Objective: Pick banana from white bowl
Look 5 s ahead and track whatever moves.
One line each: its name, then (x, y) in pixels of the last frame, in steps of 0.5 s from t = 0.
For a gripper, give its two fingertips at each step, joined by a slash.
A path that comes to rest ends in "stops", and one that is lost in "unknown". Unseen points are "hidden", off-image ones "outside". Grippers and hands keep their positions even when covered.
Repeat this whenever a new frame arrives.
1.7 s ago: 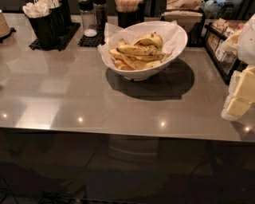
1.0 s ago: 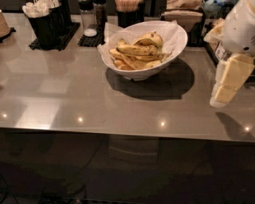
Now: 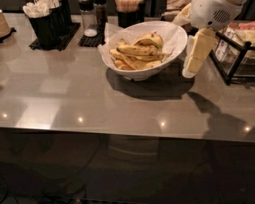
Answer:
robot gripper: (188, 75)/(173, 24) (182, 70)/(169, 21) (172, 59)/(158, 15) (167, 49)/(157, 4) (160, 48)/(153, 5) (153, 51)/(148, 12) (148, 53)/(143, 15) (143, 55)/(138, 17) (140, 59)/(130, 23) (136, 59)/(127, 28) (132, 57)/(127, 33)

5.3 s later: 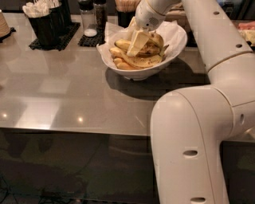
spotted yellow banana: (136, 47) (136, 43) (136, 44) (137, 40) (139, 40) (142, 42) (143, 43) (141, 43) (140, 43) (138, 43) (136, 43)
robot gripper: (130, 55)/(127, 37) (128, 50)/(128, 35) (129, 51)/(129, 36) (130, 46)/(130, 31) (134, 47)/(134, 30) (137, 51)/(139, 32) (136, 51)/(141, 33) (134, 50)/(139, 32) (132, 50)/(136, 32) (130, 49)/(134, 32) (127, 49)/(131, 32)

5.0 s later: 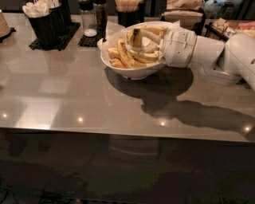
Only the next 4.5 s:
spotted yellow banana: (136, 43) (140, 41) (143, 39) (142, 37) (139, 29) (139, 30) (141, 34) (141, 36) (146, 40) (149, 43)
robot gripper: (127, 49)/(131, 32) (131, 47)/(136, 29) (134, 45)/(141, 26) (133, 43)/(140, 23) (129, 37)/(135, 15) (132, 36)/(136, 14) (136, 37)/(140, 17) (136, 40)/(141, 20) (140, 44)/(146, 24) (143, 47)/(149, 27)

